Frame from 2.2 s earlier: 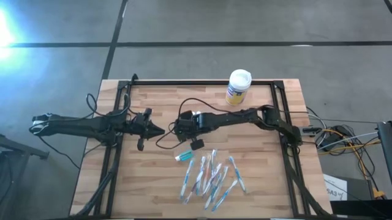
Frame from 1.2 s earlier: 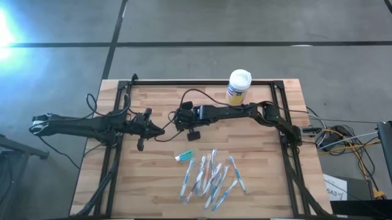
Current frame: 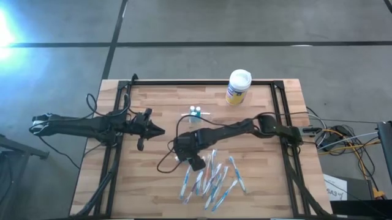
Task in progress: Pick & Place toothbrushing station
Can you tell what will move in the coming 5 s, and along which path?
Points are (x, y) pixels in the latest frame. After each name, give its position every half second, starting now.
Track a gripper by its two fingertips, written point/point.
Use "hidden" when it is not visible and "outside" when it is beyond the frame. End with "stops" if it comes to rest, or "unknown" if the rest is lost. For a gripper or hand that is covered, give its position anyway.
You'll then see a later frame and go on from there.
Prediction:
teal toothpaste tube with white cap: (184, 156) (185, 158) (185, 158) (184, 159) (184, 159) (183, 158) (183, 158) (183, 158) (184, 158) (195, 152) (208, 141)
robot's left gripper: (165, 131)/(164, 133) (165, 131)/(164, 133) (165, 131)/(164, 133) (165, 131)/(164, 133) (165, 131)/(164, 132) (165, 131)/(164, 132) (165, 131)/(164, 132) (165, 131)/(164, 132) (165, 131)/(164, 132) (165, 132)/(164, 133) (177, 129)/(177, 129)
robot's right gripper: (188, 161)/(184, 152) (189, 160)/(186, 155) (187, 158)/(186, 156) (187, 159)/(186, 158) (187, 160)/(186, 158) (187, 161)/(185, 158) (186, 162)/(184, 158) (185, 161)/(184, 159) (185, 161)/(184, 159) (195, 153)/(194, 150) (208, 141)/(208, 138)

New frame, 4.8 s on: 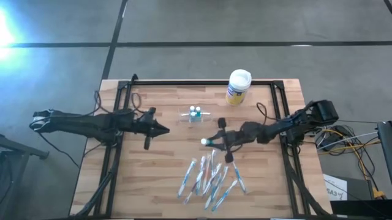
robot's left gripper: (170, 130)/(170, 131) (191, 127)/(191, 132) (204, 128)/(203, 138) (207, 134)/(205, 144) (207, 132)/(206, 143) (207, 135)/(206, 145) (207, 137)/(205, 147) (206, 133)/(205, 143) (205, 131)/(203, 141) stops

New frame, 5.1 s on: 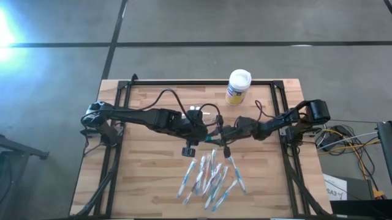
teal toothpaste tube with white cap: (207, 139) (206, 138) (202, 124) (197, 111) hidden hidden hidden hidden hidden hidden (200, 114)
robot's left gripper: (204, 133)/(203, 138) (203, 132)/(203, 137) (198, 120)/(198, 125) (193, 108)/(193, 112) (195, 111)/(193, 114) (195, 108)/(193, 112) (195, 107)/(193, 111) (197, 110)/(195, 113) (199, 111)/(197, 114) (200, 109)/(197, 114) (199, 105)/(196, 110)
robot's right gripper: (204, 141)/(203, 138) (204, 140)/(203, 132) (204, 138)/(204, 129) (205, 140)/(205, 131) (206, 146)/(204, 138) stops

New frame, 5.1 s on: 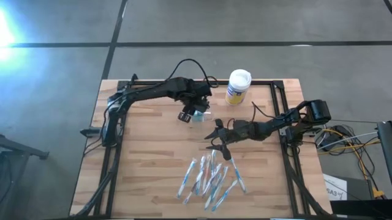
robot's left gripper: (196, 105)/(193, 110) (188, 120)/(188, 122) (177, 150)/(177, 150) (181, 151)/(181, 151) (185, 149)/(185, 150) (186, 149)/(186, 149) (184, 142)/(184, 143) (190, 173)/(191, 175) (188, 169)/(192, 174) (186, 166)/(193, 173) (186, 164)/(191, 170)
robot's right gripper: (206, 148)/(204, 139) (206, 147)/(204, 139) (205, 144)/(204, 136) (210, 146)/(208, 139) (229, 137)/(229, 137) (238, 134)/(238, 133) (243, 133)/(242, 133) (244, 135)/(244, 135) stops

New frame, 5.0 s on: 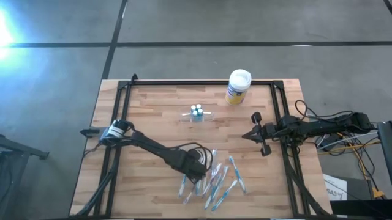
wrapped blue toothbrush: (185, 178) (184, 172) hidden (186, 112) (186, 110) (185, 108) (184, 107) (182, 107) (184, 106) (186, 106) (190, 105)
robot's left gripper: (186, 164)/(191, 170) (187, 167)/(188, 167) (195, 140)/(195, 141) (190, 111)/(190, 112) (187, 102)/(187, 103) (190, 99)/(190, 99) (189, 99)/(189, 99) (183, 99)/(183, 99) (186, 98)/(186, 98) (186, 97)/(187, 98) (182, 93)/(186, 99)

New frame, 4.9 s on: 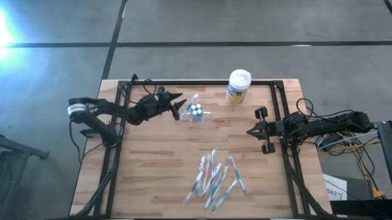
wrapped blue toothbrush: (200, 176) (200, 176) (200, 176) (200, 176) (199, 176) (196, 174) (187, 167) (186, 166) (185, 166) (185, 162) (186, 160)
wrapped pink toothbrush: (194, 186) (194, 186) (194, 186) (194, 186) (193, 186) (188, 184) (175, 179) (172, 178) (172, 178) (159, 170) (149, 164)
robot's left gripper: (182, 93)/(186, 99) (183, 116)/(185, 123) (187, 142)/(187, 143) (197, 152)/(198, 154) (202, 157)/(204, 163) (199, 155)/(201, 163) (194, 147)/(195, 156) (190, 149)/(193, 156) (187, 152)/(191, 159) (190, 155)/(191, 158) (199, 157)/(199, 158)
robot's right gripper: (247, 132)/(247, 132) (246, 133)/(246, 133) (244, 130)/(244, 130) (242, 125)/(242, 125) stops

